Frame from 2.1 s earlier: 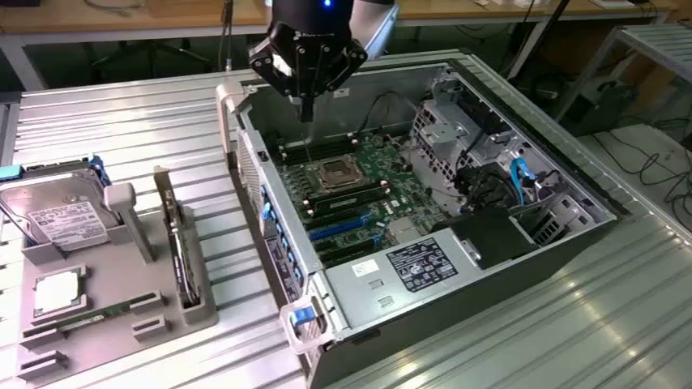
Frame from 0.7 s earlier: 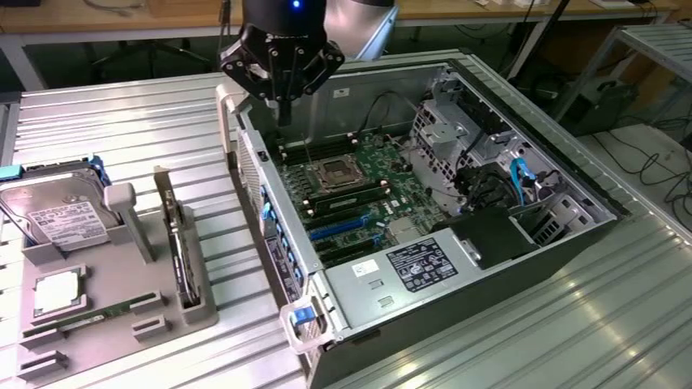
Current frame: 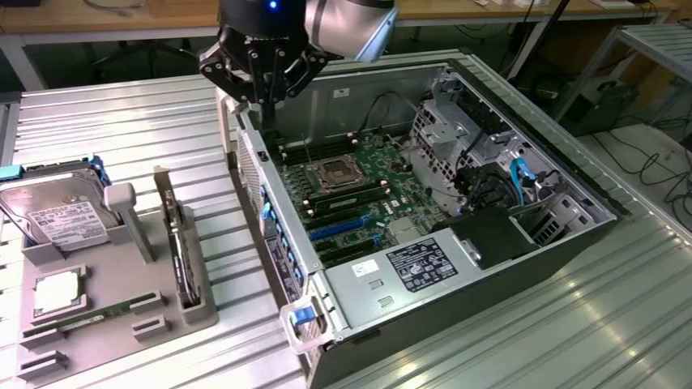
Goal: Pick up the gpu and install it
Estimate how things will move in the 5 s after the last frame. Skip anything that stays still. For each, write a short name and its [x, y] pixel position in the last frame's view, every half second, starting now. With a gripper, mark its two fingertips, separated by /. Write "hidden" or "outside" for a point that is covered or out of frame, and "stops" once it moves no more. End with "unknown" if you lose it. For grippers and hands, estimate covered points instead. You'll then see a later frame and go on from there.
gripper: [269, 123]/[268, 124] [262, 125]/[261, 125] [254, 128]/[253, 128] [246, 130]/[246, 130] [241, 131]/[240, 131] [234, 133]/[233, 133] [226, 136]/[225, 137] [216, 139]/[216, 139] [205, 142]/[205, 142] [194, 145]/[193, 145] [184, 147]/[183, 147]

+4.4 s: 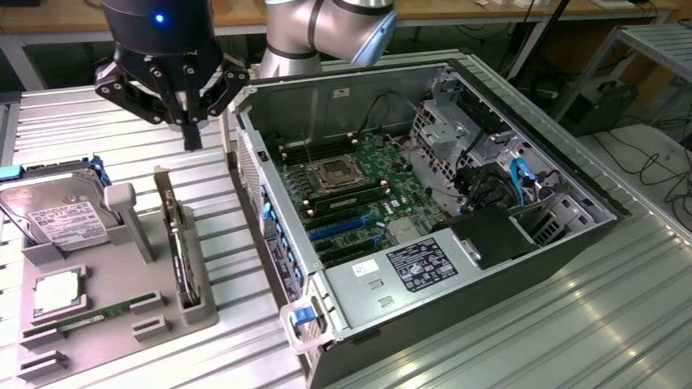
gripper: [196, 144]/[196, 144] [186, 147]/[185, 147] [173, 150]/[173, 150] [163, 152]/[162, 153] [150, 156]/[150, 156] [150, 156]/[149, 156] [150, 156]/[149, 156] [151, 156]/[149, 156] [161, 154]/[138, 158] [165, 158]/[137, 164] [167, 171]/[140, 177]

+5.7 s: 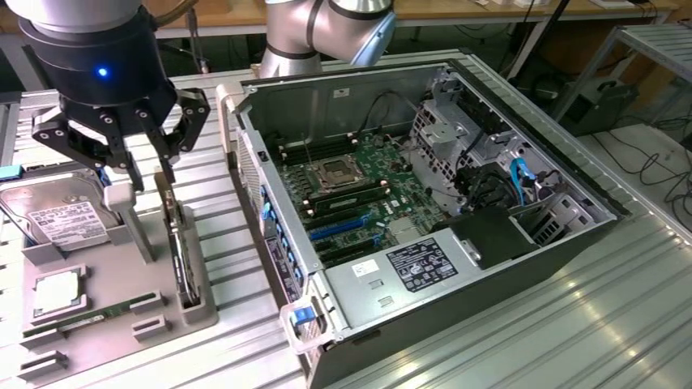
gripper: [169, 177]/[142, 183] [171, 182]/[144, 188] [172, 186]/[146, 192] [173, 189]/[147, 195] [174, 191]/[147, 197] [174, 193]/[148, 200] [176, 198]/[150, 205] [177, 201]/[151, 208] [177, 204]/[151, 211] [178, 207]/[152, 214] [179, 211]/[153, 218]

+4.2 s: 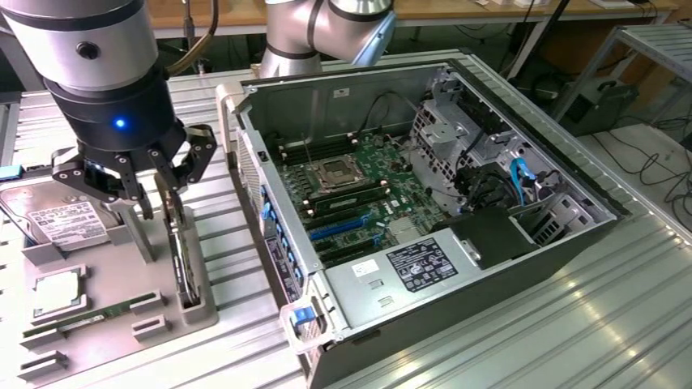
gripper: [178, 205]/[152, 212] [178, 208]/[153, 215] [180, 213]/[154, 220] [182, 221]/[157, 228] [183, 225]/[158, 232] [184, 228]/[159, 235] [185, 229]/[158, 237] [195, 226]/[147, 240] [199, 228]/[145, 243] stops

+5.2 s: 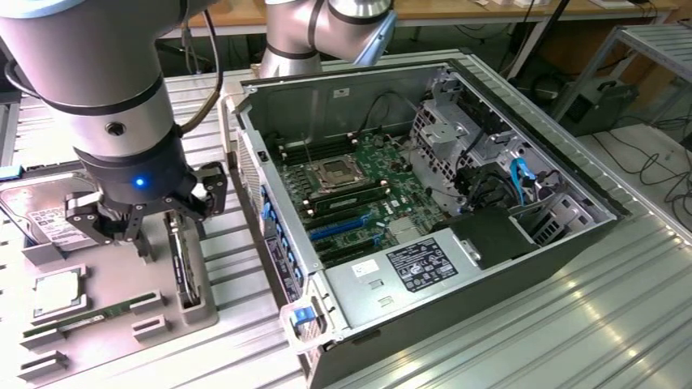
gripper: [200, 233]/[148, 249] [201, 236]/[149, 251] [201, 238]/[150, 253] [202, 240]/[151, 255] [203, 242]/[152, 258] [203, 245]/[153, 260] stops

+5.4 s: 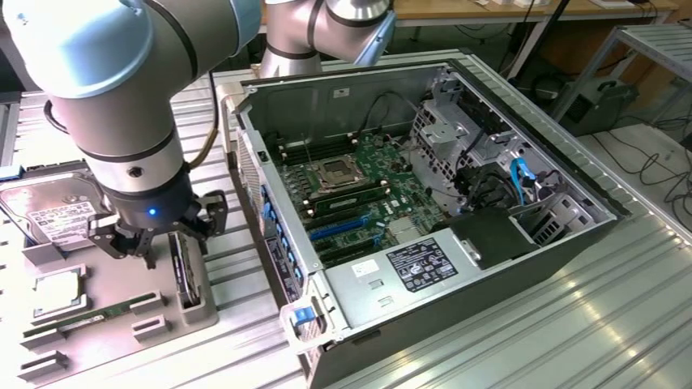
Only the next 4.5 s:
gripper: [203, 250]/[156, 262] [203, 251]/[156, 264] [200, 255]/[161, 266] [199, 256]/[163, 266] [197, 257]/[165, 266] [193, 259]/[172, 265] stops

